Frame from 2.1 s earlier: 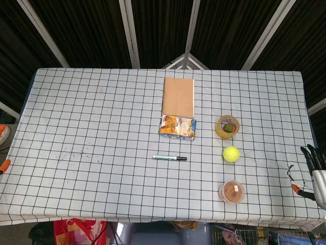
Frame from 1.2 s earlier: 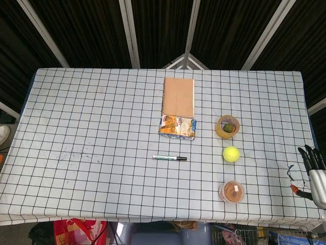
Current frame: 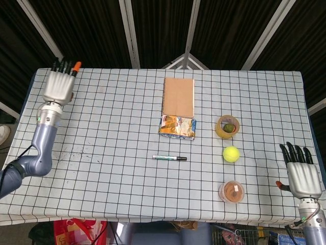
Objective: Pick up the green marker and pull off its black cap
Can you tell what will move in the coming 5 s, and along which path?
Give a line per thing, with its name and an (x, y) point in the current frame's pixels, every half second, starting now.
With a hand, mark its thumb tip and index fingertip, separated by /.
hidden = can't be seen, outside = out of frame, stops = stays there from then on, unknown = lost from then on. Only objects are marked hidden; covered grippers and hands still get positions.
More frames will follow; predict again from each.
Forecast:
left robot hand: (72, 94)/(79, 63) (133, 100)/(146, 87) (149, 112)/(159, 96) (159, 115)/(165, 105) (161, 122)/(163, 113) (161, 141)/(164, 130) (162, 154)/(167, 141) (160, 159)/(164, 150) (158, 161)/(162, 152) (160, 162)/(165, 151) (161, 161)/(167, 144)
right robot hand: (277, 182)/(281, 145) (277, 183)/(283, 146) (277, 184)/(282, 149) (274, 183)/(278, 148) (271, 182)/(273, 148) (270, 183)/(274, 148) (274, 184)/(277, 150) (274, 184)/(278, 150) (273, 184)/(277, 149) (273, 184)/(278, 150) (274, 184)/(279, 151)

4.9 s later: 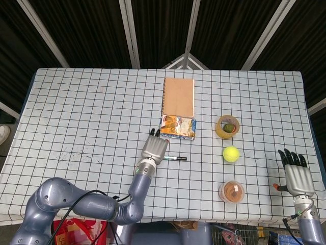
green and white marker: (167, 158) (167, 158) (167, 158) (167, 158) (167, 159) (166, 160) (166, 159) (168, 154) (176, 146) (181, 144) (181, 144)
black marker cap: (182, 159) (182, 159) (182, 159) (182, 159) (181, 159) (181, 160) (181, 161) (183, 156) (193, 147) (198, 145) (198, 145)
left robot hand: (161, 160)/(167, 143) (162, 162)/(167, 151) (162, 163)/(166, 154) (163, 163)/(166, 156) (163, 163)/(167, 157) (164, 163)/(166, 158) (164, 162)/(166, 158) (166, 157)/(168, 152) (174, 149)/(177, 144) (179, 147)/(181, 142) (178, 147)/(181, 142)
right robot hand: (274, 184)/(279, 151) (275, 186)/(280, 152) (276, 186)/(281, 152) (277, 187)/(281, 153) (277, 187)/(283, 154) (278, 188)/(283, 154) (277, 187)/(282, 154) (266, 182)/(272, 149) (233, 168)/(235, 136) (204, 159)/(203, 133) (201, 152)/(201, 135)

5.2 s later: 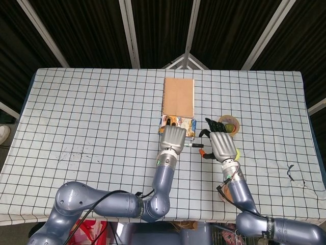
green and white marker: (181, 144) (181, 145) (181, 145) (181, 145) (181, 145) (181, 145) (181, 145) (180, 146) (180, 146) (179, 145) (166, 143)
left robot hand: (178, 148)/(181, 142) (178, 148)/(181, 143) (178, 148)/(181, 143) (179, 149)/(181, 143) (178, 149)/(181, 143) (178, 149)/(181, 143) (178, 149)/(181, 143) (177, 149)/(180, 144) (177, 149)/(180, 144) (174, 148)/(176, 143) (162, 148)/(166, 133)
right robot hand: (200, 150)/(200, 136) (200, 150)/(200, 139) (198, 150)/(199, 142) (196, 149)/(197, 145) (196, 150)/(195, 143) (196, 151)/(195, 140) (197, 150)/(196, 143) (196, 150)/(196, 145) (196, 150)/(196, 145) (199, 149)/(199, 145) (202, 154)/(201, 141)

